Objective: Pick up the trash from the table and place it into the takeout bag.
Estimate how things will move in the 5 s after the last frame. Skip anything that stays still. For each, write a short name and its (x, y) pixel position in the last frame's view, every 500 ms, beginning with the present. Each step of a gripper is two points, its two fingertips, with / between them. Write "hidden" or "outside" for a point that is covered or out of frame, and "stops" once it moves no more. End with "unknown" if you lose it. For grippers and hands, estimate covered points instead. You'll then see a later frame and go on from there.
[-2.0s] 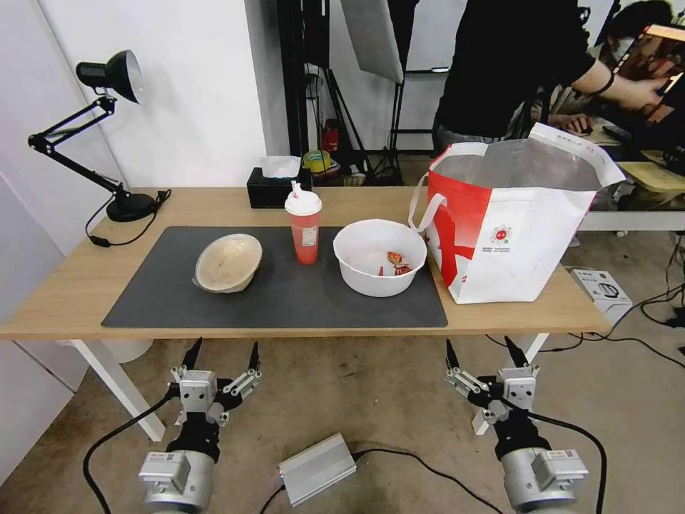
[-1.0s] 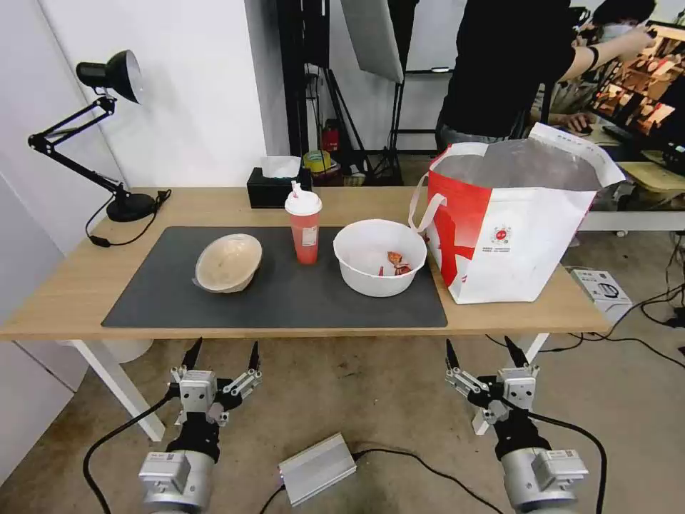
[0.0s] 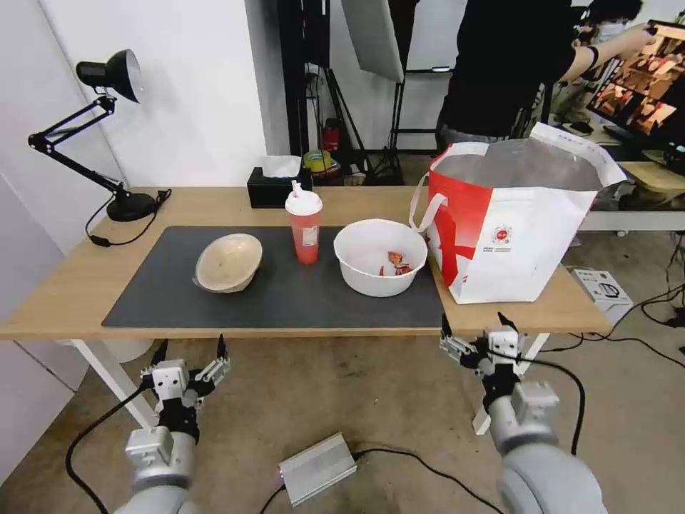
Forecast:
robot's left gripper: (166, 342)/(223, 335) (177, 348)/(234, 347) (183, 352)/(240, 354) (175, 353)/(233, 353) (171, 353)/(229, 352) (167, 353)/(226, 351) (161, 355)/(221, 352) (158, 353)/(218, 350) stops
robot's right gripper: (501, 319)/(445, 320) (502, 301)/(445, 302) (479, 284)/(424, 288) (430, 227)/(381, 243) (388, 227)/(352, 256) (393, 232)/(369, 268) (392, 231)/(373, 266) (383, 233)/(363, 268) (371, 236)/(350, 269) (366, 244)/(345, 276) (368, 253)/(346, 284)

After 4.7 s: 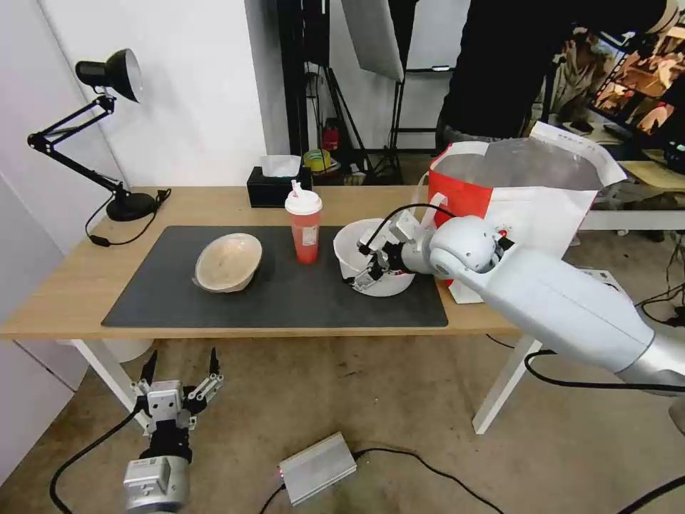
robot's right gripper: (366, 249)/(344, 280) (370, 255)/(348, 286) (375, 257)/(353, 287) (379, 256)/(357, 286) (381, 255)/(359, 285) (377, 258)/(358, 283) (364, 268)/(357, 278) (354, 275)/(354, 275) (354, 275)/(354, 276) (351, 271)/(350, 271) (339, 290)/(339, 290)

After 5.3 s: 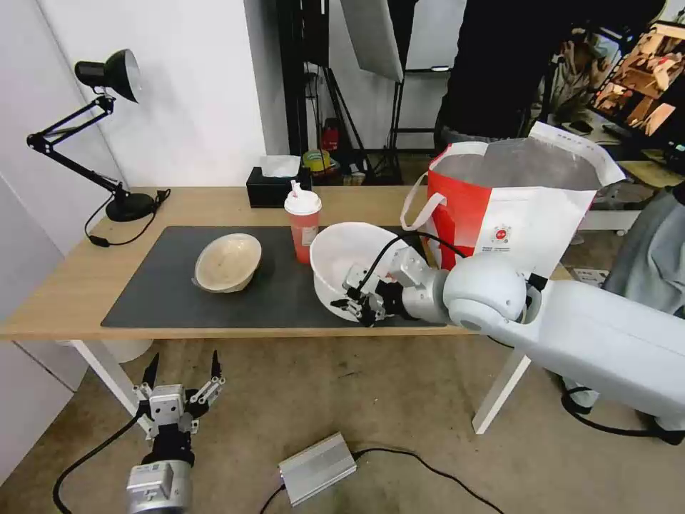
white plastic bowl: (361, 271) (348, 268) (367, 206) (401, 145) (441, 130) (474, 134) (502, 132) (524, 144) (528, 154) (523, 158) (514, 165)
robot's right gripper: (333, 305)/(333, 305) (323, 305)/(322, 305) (338, 243)/(338, 243) (367, 178)/(366, 178) (411, 156)/(411, 156) (442, 157)/(442, 157) (469, 152)/(469, 152) (487, 167)/(487, 168) (488, 177)/(488, 177) (482, 186)/(482, 186) (479, 197)/(479, 198)

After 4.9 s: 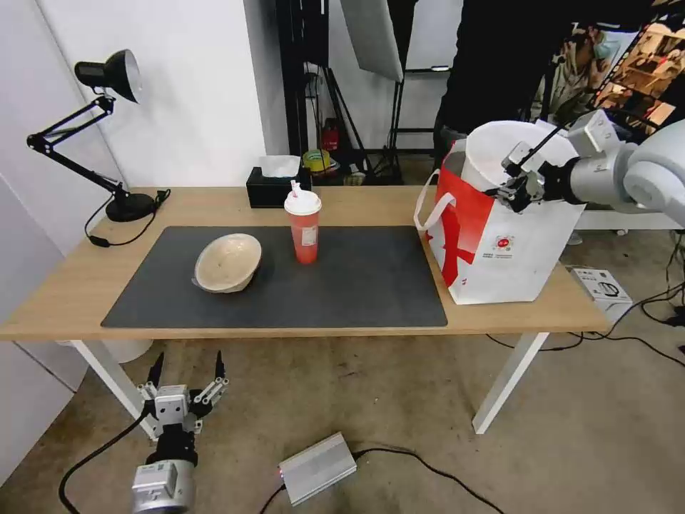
robot's left gripper: (161, 357)/(220, 354) (160, 358)/(220, 354) (160, 357)/(220, 354) (156, 355)/(217, 352) (151, 355)/(212, 352) (150, 356)/(211, 352) (150, 357)/(210, 352) (146, 361)/(208, 355) (148, 363)/(208, 356) stops
robot's right gripper: (479, 196)/(479, 196) (485, 190)/(475, 200) (494, 177)/(468, 207) (501, 132)/(465, 167) (464, 58)/(417, 92) (434, 8)/(375, 48) (529, 60)/(456, 109) (530, 127)/(460, 161) (517, 220)/(453, 236) (501, 285)/(442, 294) (497, 315)/(441, 322)

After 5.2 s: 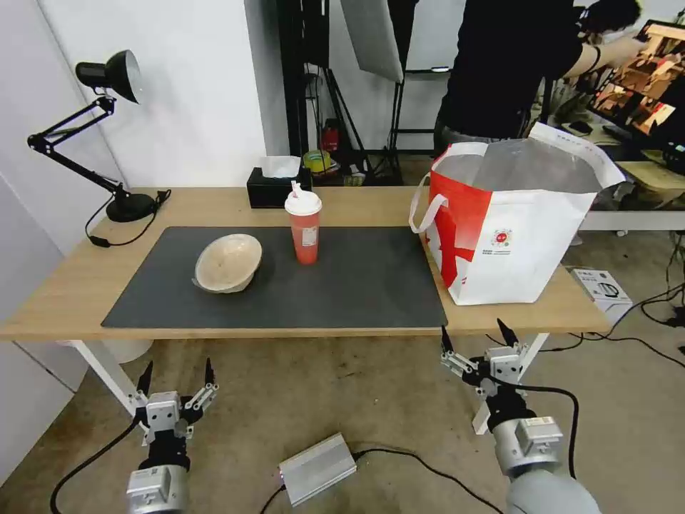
robot's left gripper: (150, 366)/(210, 361) (149, 366)/(209, 360) (149, 366)/(209, 361) (150, 366)/(210, 361) (150, 362)/(210, 357) (157, 355)/(215, 351) (154, 355)/(212, 351) (149, 356)/(208, 351) (146, 355)/(206, 350) stops
robot's right gripper: (500, 322)/(444, 328) (510, 333)/(454, 335) (507, 344)/(452, 344) (506, 339)/(452, 340) (480, 284)/(428, 295) (435, 252)/(390, 269) (375, 251)/(335, 268) (353, 243)/(315, 258) (342, 240)/(305, 253) (344, 234)/(308, 243) (341, 235)/(306, 242)

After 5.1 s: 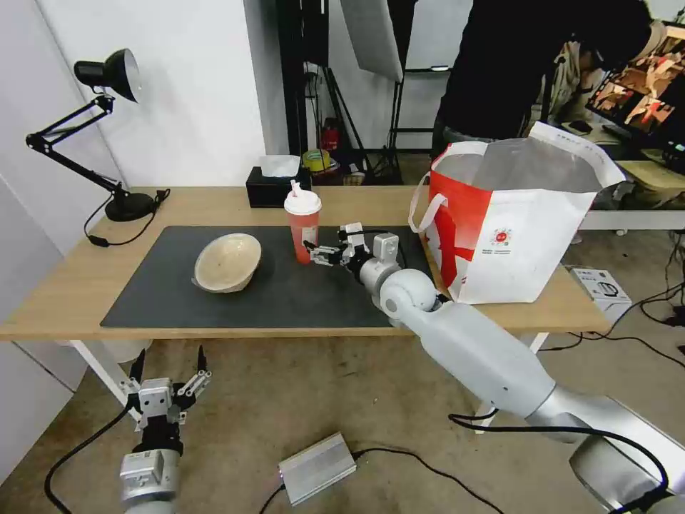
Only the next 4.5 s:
robot's right gripper: (340, 235)/(305, 243) (336, 235)/(302, 243) (331, 233)/(297, 241) (325, 233)/(291, 241) (324, 227)/(290, 235) (321, 225)/(288, 234) (319, 224)/(285, 232) (311, 224)/(286, 230) (303, 228)/(295, 230) (304, 225)/(300, 226)

